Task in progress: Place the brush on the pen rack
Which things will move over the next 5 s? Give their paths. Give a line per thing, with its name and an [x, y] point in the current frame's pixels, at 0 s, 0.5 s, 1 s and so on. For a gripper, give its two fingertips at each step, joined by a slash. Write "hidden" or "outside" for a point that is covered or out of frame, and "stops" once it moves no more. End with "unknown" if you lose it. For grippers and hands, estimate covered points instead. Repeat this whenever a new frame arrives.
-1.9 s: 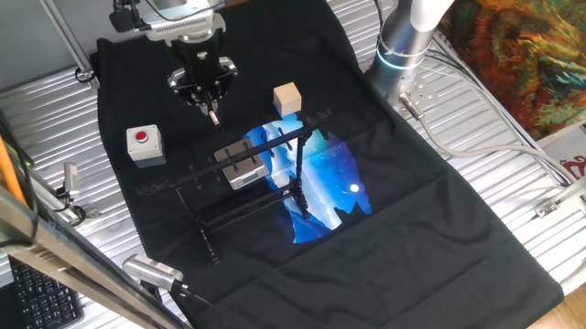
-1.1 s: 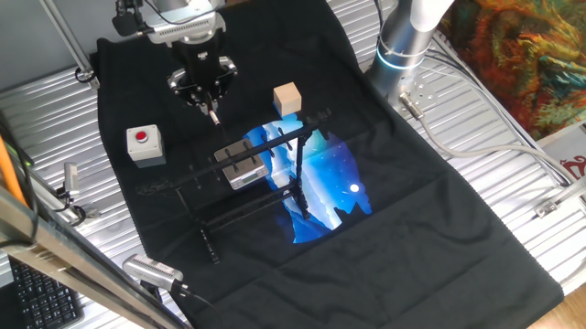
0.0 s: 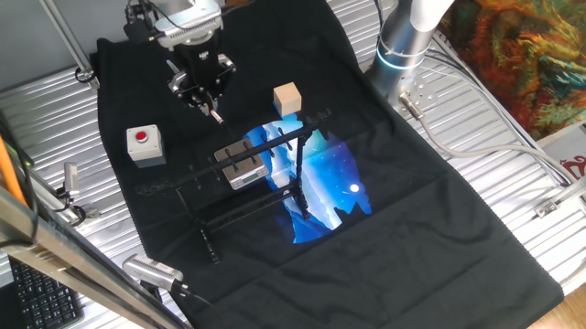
red-handled calligraphy brush: [209, 103] [209, 102] [208, 102] [207, 104] [205, 106] [204, 109] [203, 112] [203, 115] [204, 116] [207, 117] [209, 118]
gripper: [210, 109]/[208, 110] [211, 109]/[208, 110] [210, 109]/[207, 110] [210, 109]/[208, 110] [208, 113]/[206, 114] [207, 115]/[204, 116] [205, 117]/[202, 118] [205, 120]/[202, 121] [206, 121]/[203, 121] [209, 123]/[206, 124] [211, 123]/[209, 124]

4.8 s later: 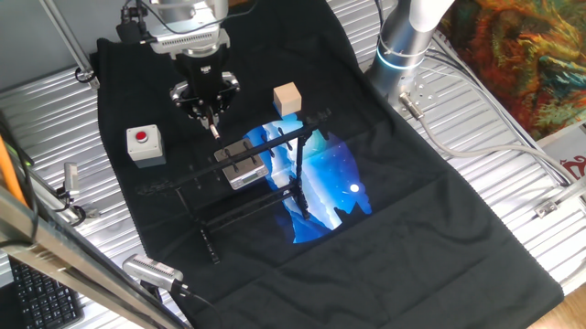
red-handled calligraphy brush: [209, 118] [210, 118] [210, 120] [211, 121] [211, 122] [211, 121] [210, 117] [209, 114] [210, 110] [213, 108] [216, 107]

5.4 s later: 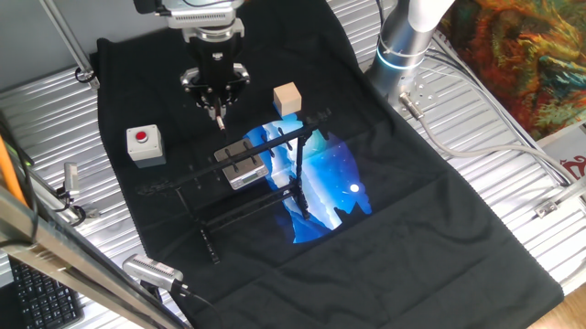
red-handled calligraphy brush: [217, 109] [219, 111] [219, 112] [219, 113] [219, 115] [219, 115] [219, 116] [220, 118] [221, 121] stops
gripper: [218, 115]/[215, 116] [219, 116]/[216, 117] [219, 118]/[216, 118] [219, 119]/[216, 119] [220, 120]/[217, 121] [220, 121]/[217, 121] [220, 122]/[217, 122] [220, 125]/[217, 125] [221, 128]/[219, 129] stops

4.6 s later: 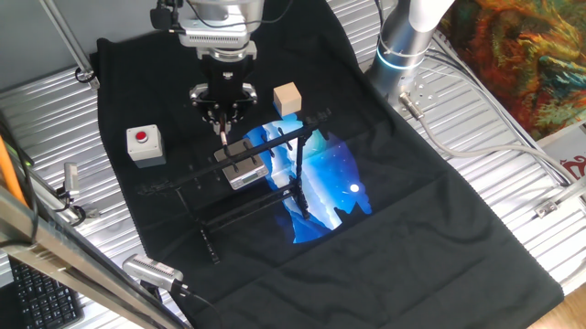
red-handled calligraphy brush: [222, 124] [222, 125] [222, 125] [222, 125] [222, 126] [233, 191] [243, 188] [243, 189] [241, 189] [235, 190] [236, 190]
gripper: [222, 131]/[220, 131] [222, 132]/[219, 132] [222, 132]/[219, 132] [222, 132]/[219, 132] [222, 132]/[219, 133] [224, 132]/[218, 133] [231, 132]/[209, 132] [235, 130]/[207, 131] [225, 113]/[200, 113] [215, 106]/[206, 105] [218, 101]/[211, 98]

